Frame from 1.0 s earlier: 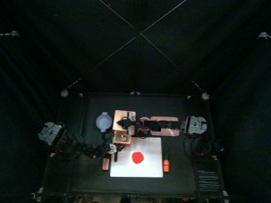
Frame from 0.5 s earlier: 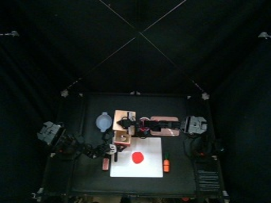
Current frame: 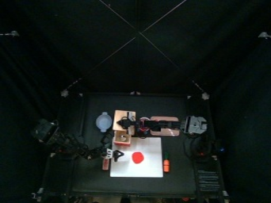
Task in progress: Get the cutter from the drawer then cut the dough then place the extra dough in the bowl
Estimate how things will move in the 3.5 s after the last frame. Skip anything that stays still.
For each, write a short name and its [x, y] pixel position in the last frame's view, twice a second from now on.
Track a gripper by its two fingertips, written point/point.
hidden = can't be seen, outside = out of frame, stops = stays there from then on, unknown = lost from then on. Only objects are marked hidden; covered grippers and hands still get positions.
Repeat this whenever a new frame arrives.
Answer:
round metal cutter: [123, 138] [123, 138] [123, 138] [123, 138] hidden [123, 137] [141, 141] [152, 146]
left gripper: [123, 153]/[124, 155] [117, 142]/[116, 153] [113, 135]/[110, 152] [113, 134]/[110, 151] [113, 134]/[110, 151] [112, 133]/[110, 149] [113, 131]/[111, 147] [113, 128]/[113, 138]
right gripper: [117, 122]/[117, 123] [114, 125]/[114, 126] [122, 131]/[122, 134] [122, 135]/[122, 139] [123, 136]/[123, 139] [122, 135]/[122, 137] [141, 139]/[141, 141] [151, 144]/[151, 146]

